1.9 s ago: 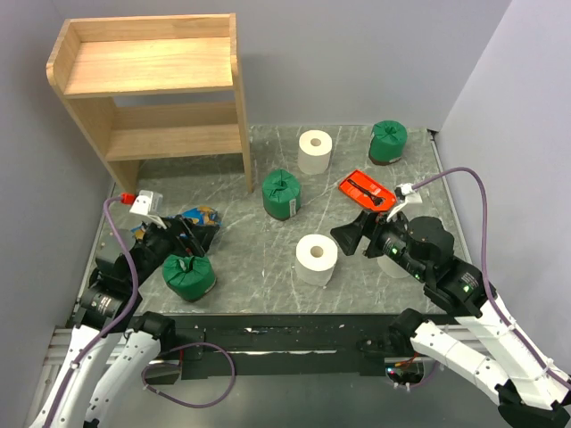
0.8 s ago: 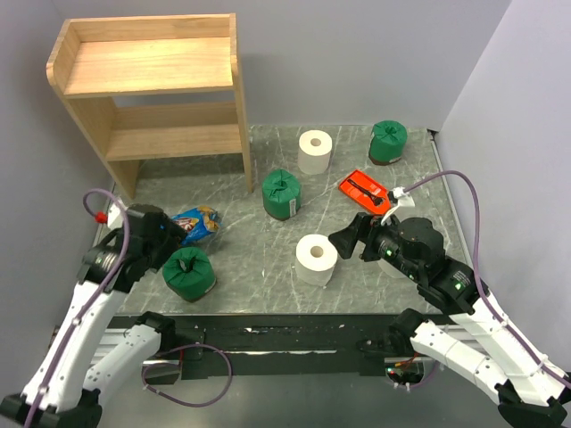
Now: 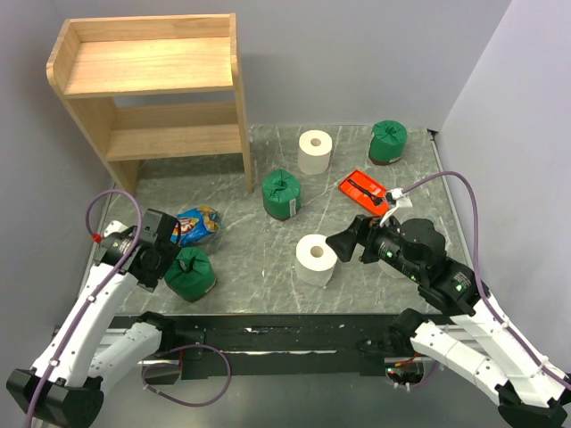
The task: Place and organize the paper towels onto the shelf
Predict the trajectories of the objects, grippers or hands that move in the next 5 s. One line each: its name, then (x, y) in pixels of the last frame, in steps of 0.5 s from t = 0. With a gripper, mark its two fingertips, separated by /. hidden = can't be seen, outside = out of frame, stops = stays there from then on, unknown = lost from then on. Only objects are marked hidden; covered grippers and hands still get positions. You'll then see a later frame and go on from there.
green wrapped paper roll: (189, 275) (189, 275) (189, 275) (189, 275) (190, 274) (192, 261) (191, 208) (187, 155) (191, 131) (205, 132) (212, 124)
robot's left gripper: (155, 280)/(170, 257) (155, 286)/(171, 262) (161, 287)/(177, 264) (171, 294)/(185, 273) (176, 288)/(184, 277) (177, 275)/(186, 266) (167, 223)/(177, 214) (175, 164)/(185, 154) (177, 144)/(185, 134) (191, 146)/(198, 136) (197, 140)/(205, 129)

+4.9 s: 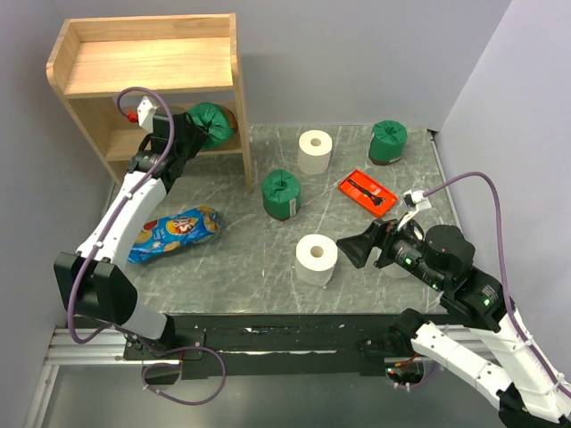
green wrapped paper roll: (211, 126) (214, 115) stops
green wrapped paper roll: (281, 194) (281, 194) (281, 194) (281, 194) (281, 194) (281, 194) (280, 205) (273, 223) (268, 234) stops
robot's left gripper: (197, 140)/(204, 130) (193, 137)/(208, 119) (184, 174)/(204, 160) (175, 218)/(201, 211) (190, 224)/(215, 222) (191, 224)/(215, 224) (186, 224)/(211, 222) (190, 226)/(216, 223) (215, 230)/(240, 226) (235, 223)/(260, 218) (247, 232)/(270, 228)
robot's right gripper: (338, 240)/(363, 233) (339, 239)/(363, 232) (342, 241)/(366, 233) (307, 210)/(336, 211) (295, 179)/(322, 183) (285, 178)/(309, 181) (285, 192)/(299, 193) (269, 227)/(290, 224) (297, 223)/(325, 216) (311, 241)/(335, 231) (321, 244)/(346, 233)

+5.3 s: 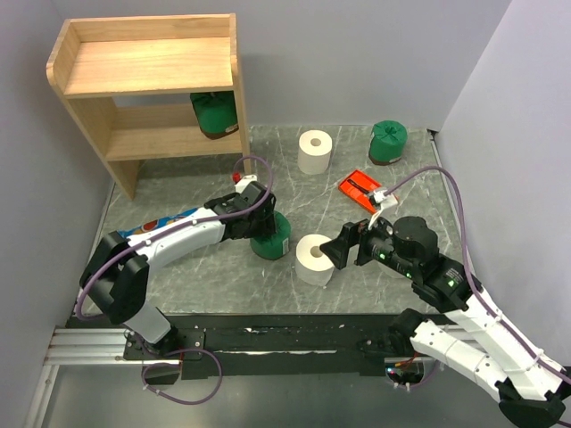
green wrapped paper roll: (269, 235) (270, 236) (231, 193) (159, 145) (166, 134) (164, 125) (169, 129) (168, 129) (168, 129) (167, 124) (167, 119)
robot's left gripper: (248, 232)/(271, 229) (251, 232)/(264, 230) (209, 190)/(221, 185) (137, 153)/(147, 143) (141, 143)/(150, 134) (142, 134)/(152, 123) (146, 134)/(162, 116) (134, 133)/(153, 114) (155, 157)/(166, 147) (158, 148)/(170, 137) (160, 144)/(172, 133)
robot's right gripper: (322, 246)/(347, 234) (323, 246)/(349, 235) (324, 246)/(349, 235) (327, 243)/(352, 231) (336, 241)/(362, 228) (338, 239)/(364, 227) (340, 238)/(366, 225) (340, 238)/(366, 225) (338, 239)/(364, 226) (333, 235)/(359, 223) (330, 231)/(356, 220)

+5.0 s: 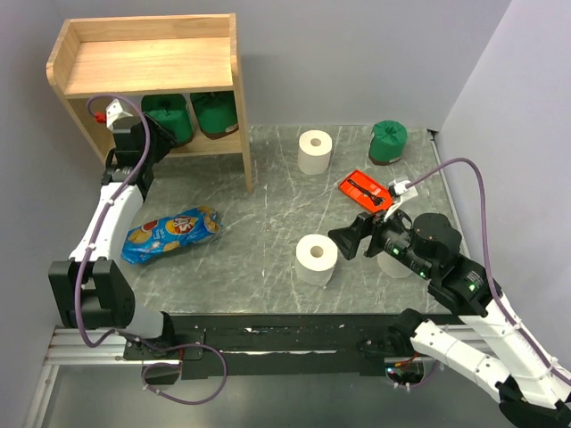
green wrapped paper roll: (387, 143) (387, 143) (387, 143) (387, 143) (387, 143) (387, 143) (389, 136) (392, 126) (393, 118) (356, 152) (286, 202)
robot's left gripper: (159, 144)/(172, 133) (151, 164)/(172, 150) (177, 219)/(202, 211) (176, 214)/(201, 210) stops
robot's right gripper: (329, 231)/(356, 220) (318, 219)/(347, 212) (357, 156)/(388, 164) (398, 127)/(421, 143) (394, 132)/(413, 148) (392, 133)/(410, 148) (392, 133)/(406, 146) (394, 134)/(403, 144) (405, 108)/(414, 117) (364, 154)/(374, 161) (290, 193)/(301, 195)

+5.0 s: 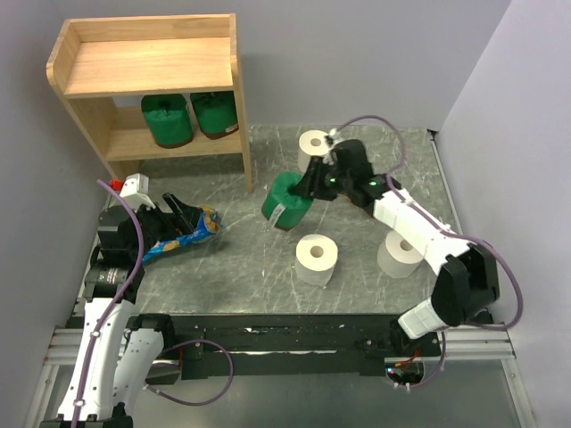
green wrapped paper roll: (287, 201) (265, 231) (266, 233) (267, 234) (267, 234) (267, 234) (267, 234) (261, 222) (212, 179) (136, 155) (122, 137)
robot's left gripper: (174, 214)/(200, 209) (176, 215)/(201, 210) (194, 223)/(220, 219) (226, 223)/(253, 221) (234, 228)/(261, 223) (241, 231)/(266, 228) (248, 230)/(263, 229) (252, 219)/(265, 218) (187, 178)/(198, 172) (114, 166)/(123, 157) (101, 145)/(110, 135)
robot's right gripper: (294, 191)/(305, 193) (268, 220)/(280, 219) (270, 219)/(291, 216) (302, 241)/(327, 233) (316, 241)/(343, 233) (320, 241)/(347, 233) (322, 240)/(348, 232) (324, 240)/(351, 232) (328, 240)/(354, 233) stops

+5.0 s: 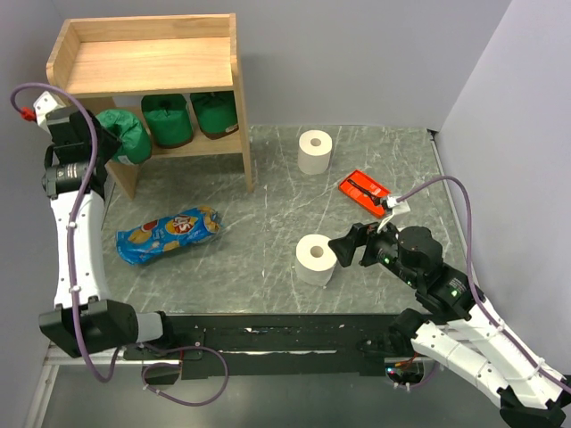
green wrapped paper roll: (122, 137) (119, 131) (120, 133) (125, 169) (116, 198) (105, 217) (104, 217) (104, 217) (105, 216) stops
robot's left gripper: (101, 146)/(110, 136) (97, 138)/(107, 128) (95, 131)/(108, 118) (86, 128)/(108, 109) (101, 189)/(125, 166) (100, 233)/(114, 203) (92, 241)/(99, 213) (107, 235)/(110, 210) (101, 225)/(104, 202) (107, 222)/(108, 199) (107, 224)/(109, 199)
robot's right gripper: (330, 242)/(357, 234) (332, 238)/(359, 230) (333, 237)/(360, 229) (339, 237)/(365, 230) (343, 240)/(369, 233) (340, 244)/(366, 235) (338, 245)/(363, 236) (332, 245)/(357, 235) (335, 239)/(361, 229) (332, 237)/(358, 227) (331, 236)/(358, 226)

